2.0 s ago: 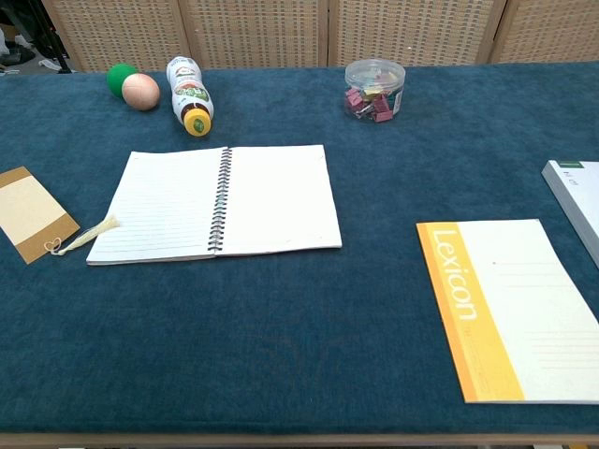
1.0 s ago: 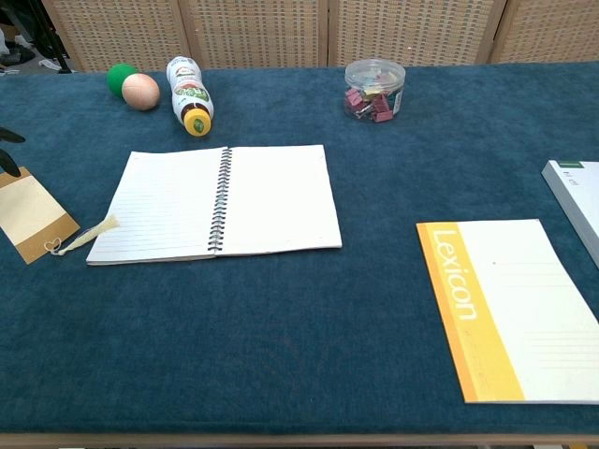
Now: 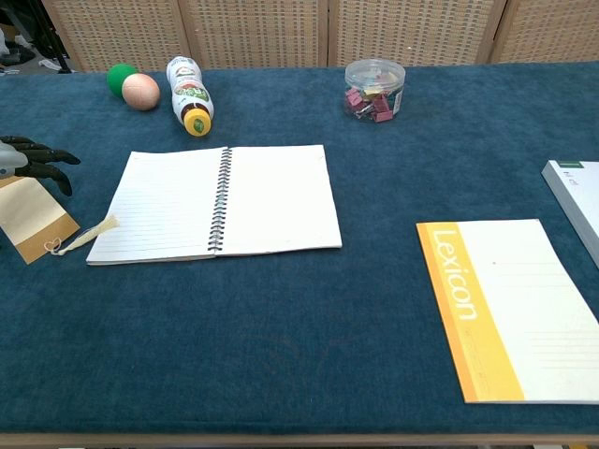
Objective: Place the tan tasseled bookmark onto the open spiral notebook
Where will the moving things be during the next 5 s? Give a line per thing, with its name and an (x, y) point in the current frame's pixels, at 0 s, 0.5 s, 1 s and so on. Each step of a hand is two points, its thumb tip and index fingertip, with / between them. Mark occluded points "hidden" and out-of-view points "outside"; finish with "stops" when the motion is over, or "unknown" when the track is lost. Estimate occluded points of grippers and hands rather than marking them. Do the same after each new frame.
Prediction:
tan tasseled bookmark: (31, 213) (21, 215) (18, 187) (61, 137) (172, 172) (248, 195) (264, 209) (261, 203) stops
five-fingered robot hand: (0, 219)/(69, 195) (0, 227)/(52, 203) (0, 202)/(46, 177) (32, 163)/(93, 121) (139, 193)/(204, 159) (221, 210)/(277, 193) (238, 224)/(291, 210) (237, 220)/(287, 204) stops

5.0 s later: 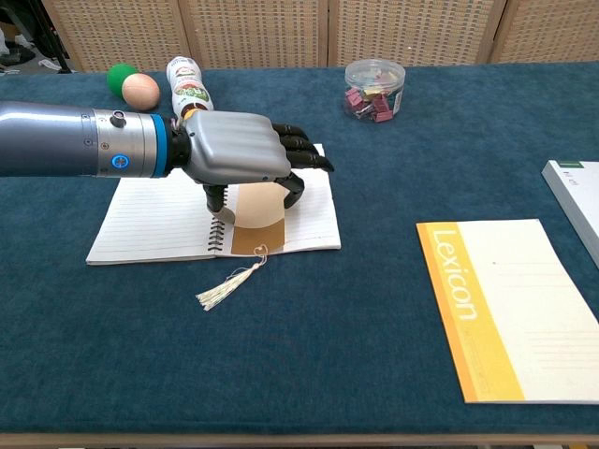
five-fingered robot hand: (235, 221)/(285, 208) (232, 220)/(285, 207) (230, 219)/(285, 205) (233, 218)/(291, 204) (237, 205)/(293, 191) (232, 239)/(297, 221) (225, 247)/(289, 229) (230, 253)/(291, 237) (240, 256)/(300, 240) (235, 257)/(295, 241) (235, 249)/(295, 232)

